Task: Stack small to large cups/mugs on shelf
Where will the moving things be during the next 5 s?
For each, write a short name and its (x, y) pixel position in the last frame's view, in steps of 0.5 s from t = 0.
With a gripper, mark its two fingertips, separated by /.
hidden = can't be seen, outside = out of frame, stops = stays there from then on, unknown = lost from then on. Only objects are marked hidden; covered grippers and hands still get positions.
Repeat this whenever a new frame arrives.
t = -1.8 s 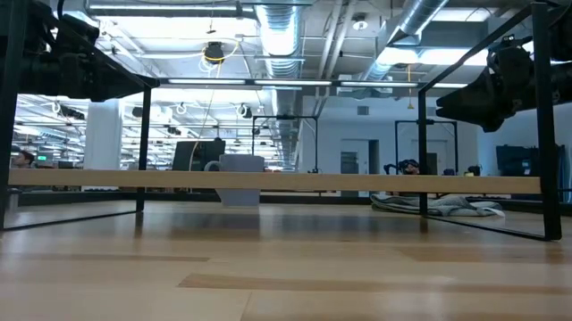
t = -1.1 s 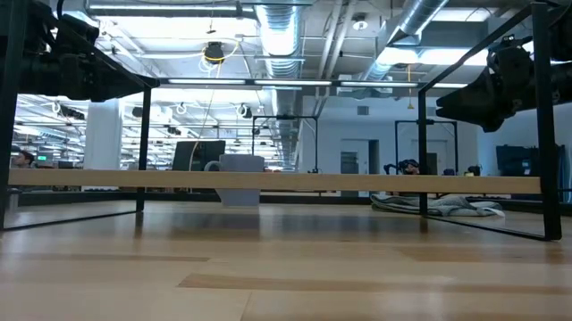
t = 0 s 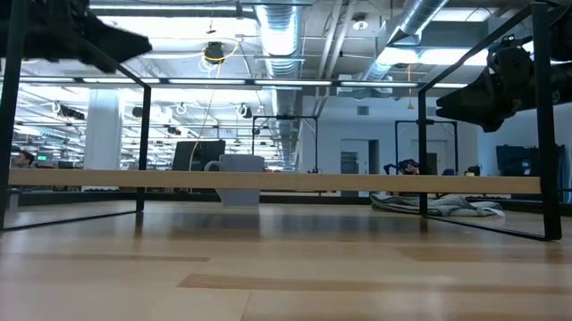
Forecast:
robot's left gripper: (151, 46)/(148, 40) (165, 25)/(162, 16) (207, 35)/(205, 32) (238, 80)/(236, 80) (249, 130)/(247, 131) (254, 137)/(253, 138) (258, 135)/(254, 138) (260, 135)/(256, 138) (255, 145)/(249, 148) (257, 150)/(252, 153) (258, 171)/(252, 174)

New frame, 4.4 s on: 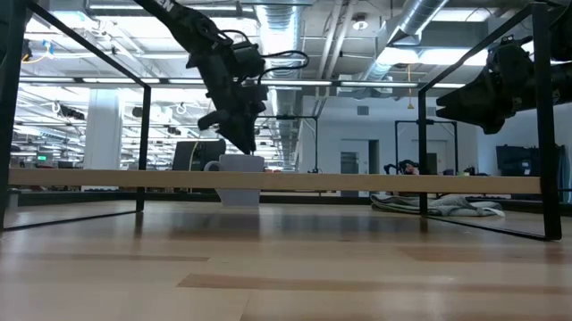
pale lavender mug: (239, 180) (239, 180) (239, 180) (240, 180) (244, 179) (245, 179) (238, 173) (228, 163) (227, 137) (232, 100) (218, 95)
robot's left gripper: (255, 150)/(250, 153) (256, 166)/(251, 169) (257, 171)/(253, 174) (261, 170)/(256, 174) (258, 169)/(257, 170) (254, 172)/(253, 173) (245, 167)/(244, 167) (233, 157)/(233, 157) (239, 133)/(239, 133) (235, 95)/(235, 94) (219, 97)/(219, 96)

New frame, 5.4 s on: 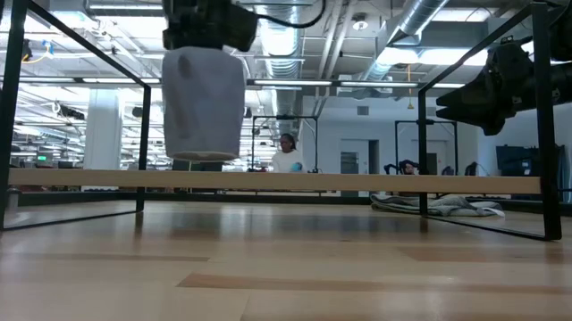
pale lavender mug: (203, 103) (179, 109) (168, 121) (166, 124) (168, 124) (174, 124) (177, 124) stops
wooden shelf with black metal frame: (277, 173) (277, 173) (277, 173) (278, 173) (281, 173) (288, 173) (292, 173) stops
robot's left gripper: (206, 107)/(206, 107) (181, 112)/(181, 112) (173, 121)/(173, 121) (169, 129)/(170, 128) (170, 130)/(171, 130) (175, 129)/(177, 126) (186, 119)/(189, 110) (184, 117)/(187, 110) (186, 114)/(189, 106) (219, 67)/(222, 64) (190, 2)/outside

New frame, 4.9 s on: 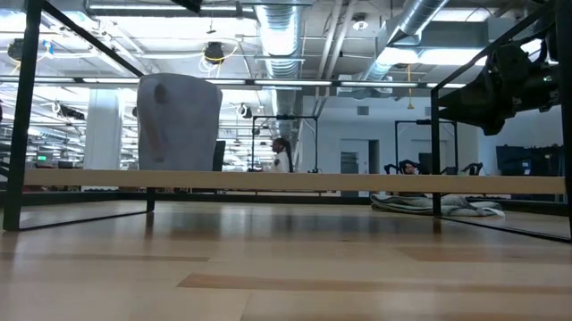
robot's left gripper: (201, 11)/(203, 3) (120, 5)/outside (87, 32)/(58, 14) (72, 34)/(40, 13) (55, 31)/(17, 7) (44, 43)/(9, 19) (22, 48)/outside outside outside outside outside

